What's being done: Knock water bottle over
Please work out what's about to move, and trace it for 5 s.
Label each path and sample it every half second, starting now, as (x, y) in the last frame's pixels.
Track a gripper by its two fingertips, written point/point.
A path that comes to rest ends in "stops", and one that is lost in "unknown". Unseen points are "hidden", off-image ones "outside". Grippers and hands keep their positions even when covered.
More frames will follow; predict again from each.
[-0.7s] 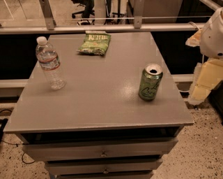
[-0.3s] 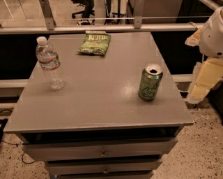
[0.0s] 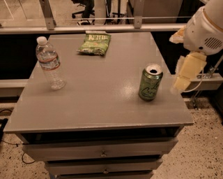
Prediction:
clear plastic water bottle: (51, 64) (51, 64) (51, 64) (51, 64) (51, 64) (51, 64) (51, 64) (55, 63) (59, 61) (72, 53) (85, 51)
robot gripper with yellow fingers: (175, 92)/(171, 40) (143, 81)/(141, 34) (119, 76)/(120, 32) (99, 74)/(105, 31) (79, 72)/(89, 31) (54, 69)/(68, 30) (39, 68)/(53, 34) (39, 62)/(50, 40) (40, 57)/(47, 45) (55, 50)/(60, 38) (67, 53)/(71, 39)

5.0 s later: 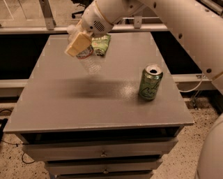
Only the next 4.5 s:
clear plastic water bottle: (85, 51) (83, 58) (81, 64) (76, 70) (75, 74) (76, 71) stops
robot gripper with yellow fingers: (67, 53)/(71, 39) (68, 63)/(69, 48) (69, 72)/(67, 57) (63, 82)/(61, 65) (59, 89)/(57, 71) (63, 98)/(59, 62) (66, 100)/(61, 59) (73, 93)/(67, 53) (84, 85)/(82, 45) (100, 71)/(106, 33)

